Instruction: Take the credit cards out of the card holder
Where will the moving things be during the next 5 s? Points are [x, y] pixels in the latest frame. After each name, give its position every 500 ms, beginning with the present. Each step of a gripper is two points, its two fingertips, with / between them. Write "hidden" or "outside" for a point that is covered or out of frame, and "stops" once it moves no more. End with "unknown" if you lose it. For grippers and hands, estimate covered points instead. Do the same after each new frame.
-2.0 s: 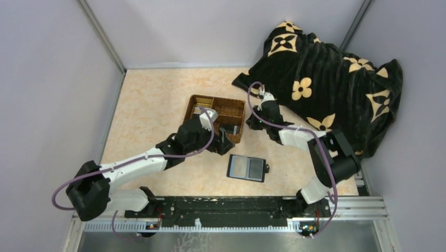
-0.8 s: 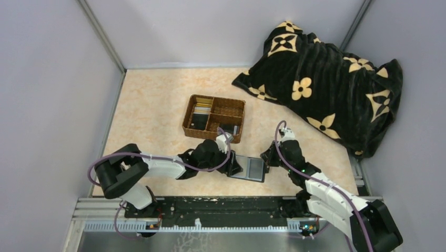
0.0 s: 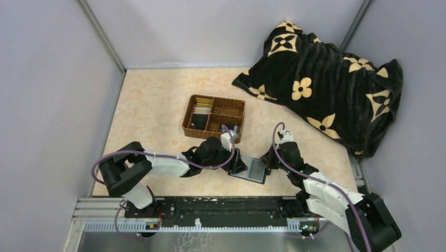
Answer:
robot's left gripper: [239, 162]/[248, 168] [245, 163]/[253, 169] [250, 163]/[257, 169] [263, 162]/[269, 171] [247, 157]/[254, 164] [232, 149]/[241, 153] [232, 148]/[242, 152] [233, 147]/[243, 152] [229, 155]/[235, 156] [229, 157]/[234, 158] [229, 162]/[234, 162]
robot's right gripper: [260, 158]/[260, 158] [261, 157]/[261, 157] [264, 152]/[264, 152] [267, 148]/[267, 148] [260, 151]/[260, 151] [246, 177]/[246, 177] [254, 181]/[254, 181] [256, 170]/[256, 170] [252, 156]/[252, 156] [245, 156]/[248, 155] [244, 160]/[248, 160]

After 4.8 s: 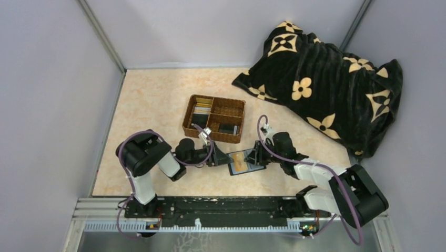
robot's right gripper: [245, 159]/[248, 159] [242, 160]/[246, 160] [241, 161]/[244, 161] [238, 161]/[240, 161] [237, 164]/[239, 164] [237, 164]/[239, 164] [238, 165]/[238, 165] [241, 165]/[241, 165] [246, 165]/[246, 165] [250, 166]/[250, 166] [254, 166]/[254, 166]

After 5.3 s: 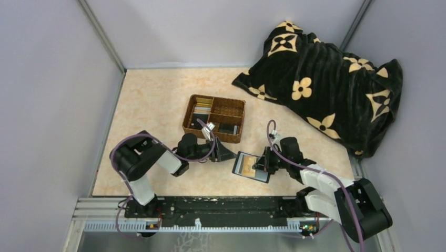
gold credit card: [249, 166] [247, 165] [246, 165] [247, 165] [249, 165] [248, 165] [250, 165] [253, 165] [256, 165] [259, 165] [261, 162]
robot's left gripper: [233, 155]/[237, 156] [237, 153]/[242, 155] [241, 160]/[245, 161] [242, 160]/[246, 160] stops
robot's right gripper: [253, 167]/[253, 167] [250, 166]/[250, 166] [249, 165]/[249, 165] [252, 165]/[252, 165] [254, 165]/[254, 165] [252, 166]/[253, 166] [252, 166]/[252, 166] [257, 166]/[257, 166] [262, 164]/[262, 164] [264, 163]/[264, 163] [266, 157]/[266, 157]

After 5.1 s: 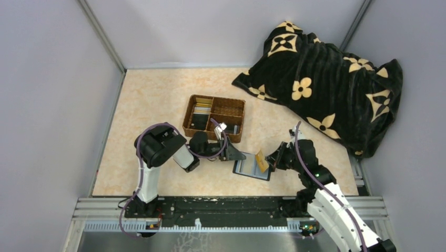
gold credit card: [262, 162] [257, 156] [252, 151] [249, 149] [249, 149] [248, 148] [250, 144] [252, 141] [250, 143] [249, 144] [249, 136]
robot's left gripper: [242, 157]/[246, 157] [244, 155]/[246, 155] [244, 156]/[246, 155] [248, 151]/[249, 151] [249, 151]/[249, 151] [249, 152]/[249, 152] [251, 142]/[251, 142] [254, 142]/[254, 142] [252, 146]/[252, 146] [252, 146]/[252, 146] [236, 140]/[237, 140]
robot's right gripper: [266, 158]/[266, 158] [263, 153]/[263, 153] [257, 147]/[257, 147] [255, 146]/[255, 146] [254, 146]/[254, 146] [253, 147]/[257, 147] [254, 148]/[258, 149] [255, 146]/[257, 147] [255, 142]/[260, 142] [255, 142]/[255, 142] [256, 135]/[256, 135]

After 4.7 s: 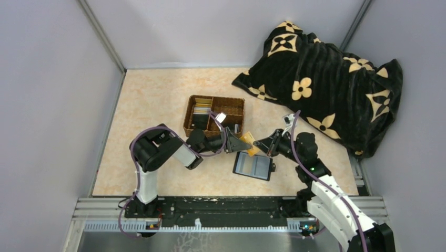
gold credit card: [250, 144] [245, 124] [238, 105] hidden hidden hidden hidden hidden hidden hidden hidden
robot's left gripper: [251, 146]/[251, 146] [225, 133]/[225, 132] [214, 106]/[216, 107] [191, 111]/[200, 108] [186, 114]/[196, 112] [187, 116]/[196, 113] [187, 120]/[197, 118] [185, 123]/[194, 119] stops
robot's right gripper: [255, 142]/[255, 142] [255, 122]/[255, 122] [231, 98]/[231, 98] [218, 113]/[218, 113] [219, 119]/[219, 119] [217, 122]/[217, 122] [215, 123]/[215, 123] [213, 124]/[213, 124] [207, 123]/[208, 123] [205, 124]/[205, 124] [210, 129]/[210, 129]

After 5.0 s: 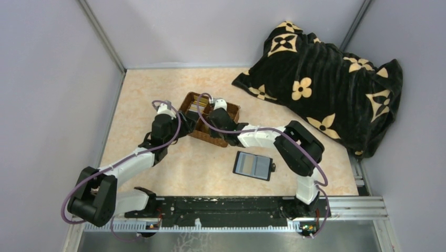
gold credit card: hidden [223, 128] [234, 123] [239, 119] [231, 117] hidden hidden hidden hidden hidden [201, 105]
brown wicker basket: [209, 119] [208, 119] [214, 117] [218, 116] stops
robot's left gripper: [186, 124]/[195, 121] [184, 116]/[193, 112] [179, 110]/[188, 105] [183, 115]/[192, 111] [186, 118]/[194, 113] stops
robot's right gripper: [209, 129]/[209, 129] [226, 128]/[226, 128] [236, 123]/[236, 123] [242, 118]/[242, 118] [230, 117]/[230, 117] [222, 120]/[222, 120] [218, 119]/[219, 119] [214, 120]/[216, 120] [213, 117]/[216, 117] [227, 115]/[227, 115] [224, 119]/[224, 119]

